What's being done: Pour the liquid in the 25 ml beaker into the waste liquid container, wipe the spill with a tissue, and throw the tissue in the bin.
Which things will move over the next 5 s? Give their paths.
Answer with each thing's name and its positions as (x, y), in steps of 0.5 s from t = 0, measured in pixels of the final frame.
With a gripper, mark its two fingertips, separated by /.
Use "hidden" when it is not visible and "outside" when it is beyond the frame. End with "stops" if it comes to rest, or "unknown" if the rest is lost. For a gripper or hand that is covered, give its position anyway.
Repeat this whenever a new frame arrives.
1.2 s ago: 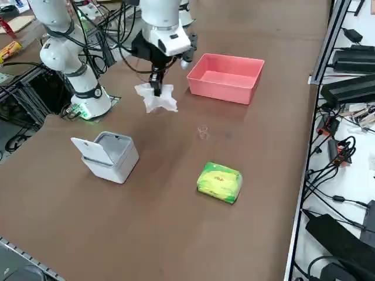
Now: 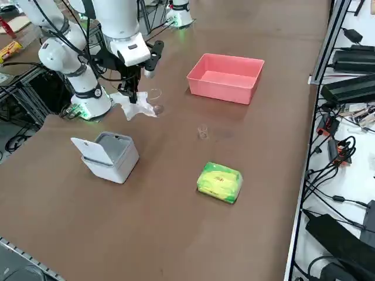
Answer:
white tissue: (134, 105) (126, 112) (119, 119) (111, 126) (105, 129) (98, 133) (100, 138) (101, 141) hidden hidden hidden
gripper: (135, 100)/(135, 99) (135, 101)/(135, 100) (133, 103)/(134, 103) (110, 118)/(110, 118) (97, 124)/(98, 124) (96, 126)/(96, 125) (97, 130)/(97, 130) (96, 136)/(101, 131) (93, 140)/(104, 128) (99, 134)/(113, 118) (135, 87)/(149, 70)

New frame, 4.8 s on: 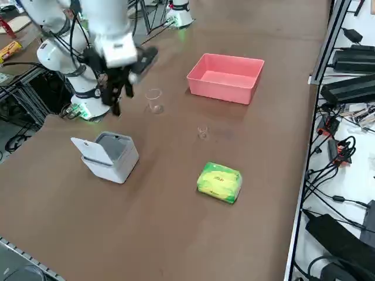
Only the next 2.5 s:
gripper: (117, 114)/(131, 96) (149, 62)/(163, 47) (171, 32)/(184, 18) (174, 26)/(188, 14) (173, 37)/(188, 25) (173, 35)/(188, 24)

